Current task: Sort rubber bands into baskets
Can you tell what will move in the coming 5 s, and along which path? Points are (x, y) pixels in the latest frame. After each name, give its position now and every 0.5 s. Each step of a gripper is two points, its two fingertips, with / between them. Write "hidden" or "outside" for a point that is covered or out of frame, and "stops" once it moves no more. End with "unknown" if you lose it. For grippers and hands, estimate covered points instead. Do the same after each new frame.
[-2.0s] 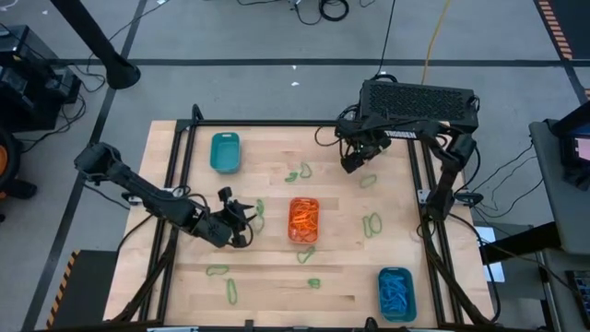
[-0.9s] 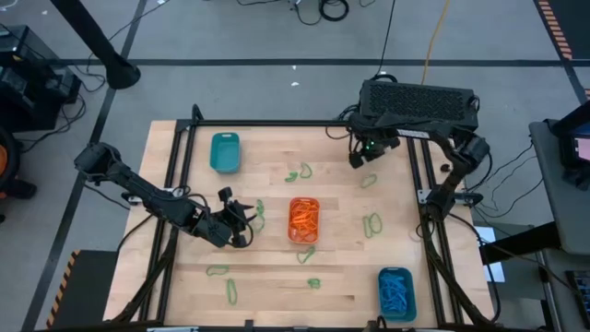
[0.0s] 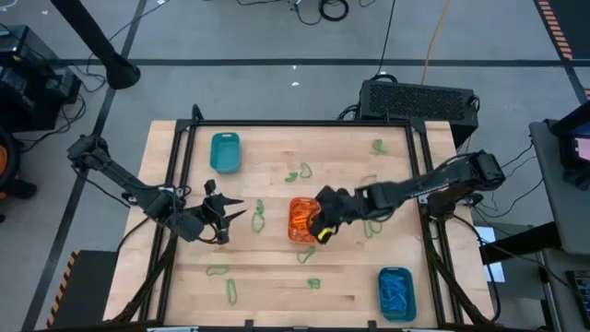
robot's left gripper: (244, 202)/(246, 211) (246, 202)/(248, 211) (245, 209)/(246, 218) (253, 225)/(252, 234) (258, 227)/(258, 235) (257, 232)/(257, 232) (252, 205)/(252, 205) (230, 162)/(230, 162) (228, 150)/(228, 150) (225, 151)/(228, 154) (235, 181)/(239, 187)
robot's right gripper: (313, 217)/(313, 217) (307, 223)/(307, 223) (302, 223)/(303, 221) (297, 225)/(301, 218) (286, 227)/(289, 218) (297, 221)/(299, 212) (315, 224)/(316, 215) (294, 220)/(295, 211) (290, 213)/(291, 204) (296, 209)/(298, 199) (297, 209)/(298, 200)

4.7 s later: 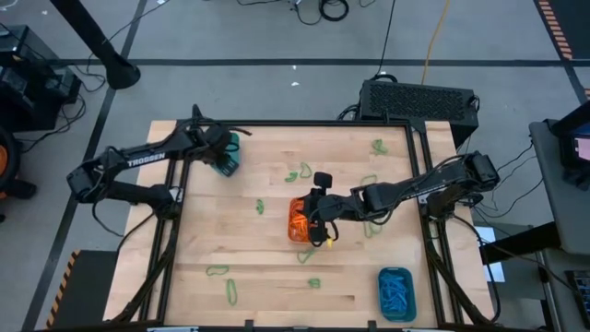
robot's left gripper: (221, 154)/(227, 159) (235, 205)/(238, 212) (233, 268)/(232, 279) (231, 274)/(231, 285) (232, 276)/(231, 287) (233, 282)/(233, 283) (248, 255)/(248, 255) (236, 176)/(236, 176) (222, 145)/(222, 145) (225, 149)/(227, 151) (224, 148)/(229, 154)
robot's right gripper: (297, 209)/(298, 200) (298, 210)/(299, 201) (301, 219)/(302, 210) (301, 221)/(302, 212) (302, 221)/(303, 212) (293, 223)/(294, 214) (317, 228)/(317, 219) (349, 188)/(354, 182) (366, 184)/(372, 178) (361, 212)/(366, 206) (371, 221)/(376, 215)

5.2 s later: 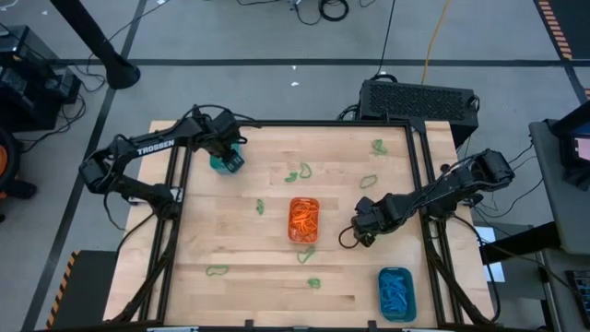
green rubber band: hidden hidden hidden (323, 226) (321, 220) (319, 214) (319, 212) (319, 212) (316, 210) (307, 203) hidden
robot's left gripper: (228, 153)/(233, 159) (248, 169)/(252, 176) (288, 214)/(286, 223) (307, 226)/(307, 233) (312, 215)/(312, 222) (316, 214)/(316, 221) (316, 210)/(316, 217) (316, 213)/(316, 214) (315, 214)/(315, 214) (299, 195)/(299, 195) (243, 160)/(243, 160)
robot's right gripper: (370, 224)/(374, 219) (370, 224)/(370, 224) (341, 220)/(341, 220) (322, 221)/(322, 221) (321, 215)/(321, 215) (319, 207)/(319, 207) (319, 207)/(319, 207) (319, 207)/(319, 207) (319, 208)/(319, 207) (321, 197)/(324, 190) (327, 196)/(329, 188)

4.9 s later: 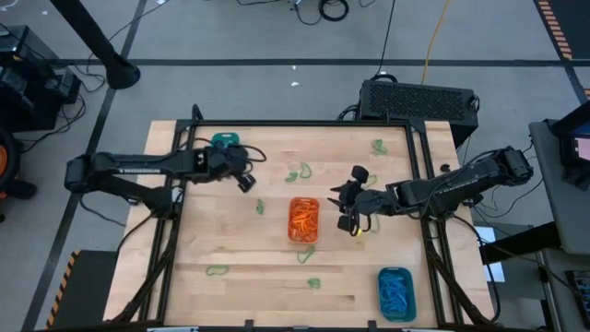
small twisted green rubber band: (291, 177) (291, 177) (291, 177) (291, 177) (291, 177) (291, 177) (292, 176) (292, 175) hidden hidden (231, 160)
robot's left gripper: (250, 162)/(250, 163) (227, 152)/(227, 152) (226, 150)/(229, 153) (239, 143)/(244, 147) (284, 168)/(286, 174) (291, 175)/(292, 182) (290, 180)/(291, 187) (291, 174)/(291, 174) (273, 162)/(273, 162) (232, 154)/(232, 154) (225, 150)/(226, 151)
robot's right gripper: (328, 198)/(330, 190) (322, 195)/(324, 187) (319, 202)/(321, 193) (324, 209)/(325, 200) (324, 202)/(325, 194) (320, 198)/(322, 190) (319, 194)/(320, 187) stops

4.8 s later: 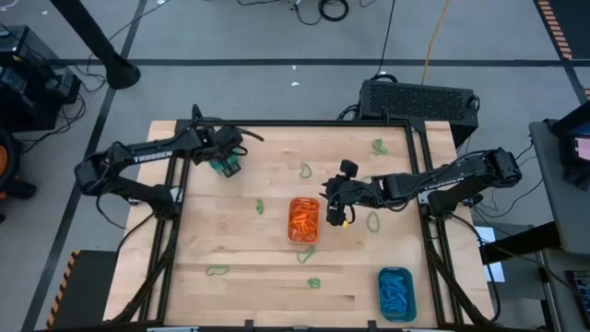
curled green rubber band: (379, 147) hidden hidden hidden hidden hidden hidden hidden (341, 154) (328, 170) (308, 196)
robot's left gripper: (227, 151)/(227, 151) (226, 150)/(228, 154) (225, 151)/(229, 157) (236, 159)/(240, 165) (241, 165)/(245, 172) (241, 165)/(245, 173) (244, 164)/(248, 171) (244, 164)/(248, 171) (251, 166)/(254, 174) (284, 186)/(284, 193) (298, 195)/(297, 203)
robot's right gripper: (320, 192)/(322, 185) (320, 192)/(322, 185) (323, 187)/(326, 181) (364, 149)/(367, 147) (376, 148)/(381, 145) (383, 153)/(388, 150) (386, 147)/(386, 147) (378, 143)/(378, 143) (368, 145)/(368, 145) (321, 171)/(321, 171) (306, 198)/(306, 198)

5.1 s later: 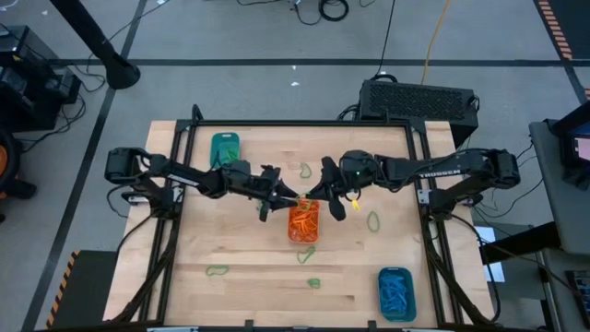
curled green rubber band: (303, 201) (303, 200) (303, 198) (293, 191) (269, 177) (246, 162) (231, 155) (230, 155) hidden (228, 155) (228, 155)
robot's left gripper: (299, 197)/(298, 204) (298, 202)/(295, 209) (299, 196)/(298, 202) (298, 198)/(298, 199) (268, 174)/(268, 174) (227, 150)/(227, 150) (222, 149)/(224, 152) (219, 149)/(224, 154) (258, 190)/(257, 197) (262, 204)/(260, 212) (262, 208)/(260, 214)

